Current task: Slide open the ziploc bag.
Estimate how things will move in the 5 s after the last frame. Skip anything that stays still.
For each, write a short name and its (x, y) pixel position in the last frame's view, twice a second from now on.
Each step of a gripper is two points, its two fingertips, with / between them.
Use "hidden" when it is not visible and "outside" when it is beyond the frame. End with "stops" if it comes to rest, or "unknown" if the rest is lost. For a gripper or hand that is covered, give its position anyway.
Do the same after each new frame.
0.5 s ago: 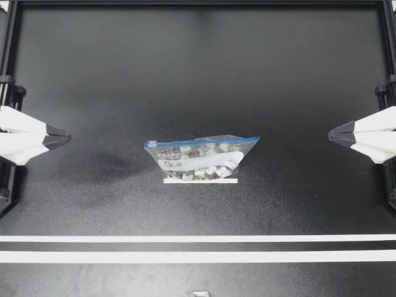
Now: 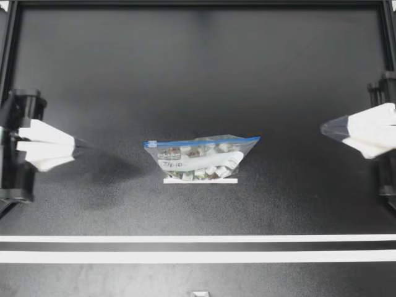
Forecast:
robot's left gripper: (81, 140)/(81, 140) (118, 137)/(119, 139) (127, 127)/(129, 154) (148, 128)/(151, 155) (151, 139)/(151, 144) (151, 141)/(151, 143) (151, 142)/(151, 143) (153, 142)/(153, 143) (152, 142)/(152, 143) (151, 142)/(151, 144) (147, 144)/(148, 145)
robot's right gripper: (330, 126)/(330, 126) (233, 113)/(233, 112) (169, 145)/(171, 107) (156, 149)/(157, 113) (156, 153)/(158, 119) (157, 160)/(158, 127) (159, 152)/(159, 136) (173, 145)/(173, 141) (201, 144)/(201, 139) (229, 142)/(229, 138) (256, 137)/(255, 132)

